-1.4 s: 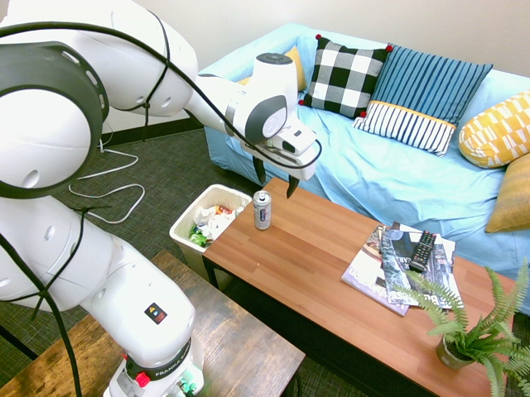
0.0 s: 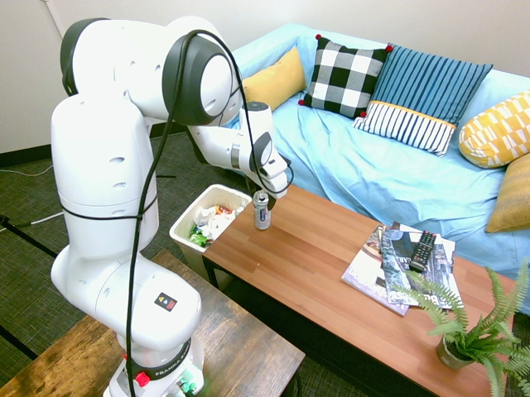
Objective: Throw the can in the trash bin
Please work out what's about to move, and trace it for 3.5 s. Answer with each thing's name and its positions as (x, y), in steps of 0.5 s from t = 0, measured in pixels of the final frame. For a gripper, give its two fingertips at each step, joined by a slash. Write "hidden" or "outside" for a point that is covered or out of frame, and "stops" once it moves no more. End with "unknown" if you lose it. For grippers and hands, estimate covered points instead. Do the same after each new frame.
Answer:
silver drink can: (263, 210) (263, 210) (262, 210) (255, 203) (232, 199) (205, 195) (205, 197) (211, 212)
gripper: (271, 208)/(256, 194) (273, 217)/(258, 204) (271, 217)/(257, 204) (268, 213)/(258, 203) (220, 180)/(212, 175) (203, 193)/(195, 189) (211, 198)/(204, 195) (213, 196)/(205, 192)

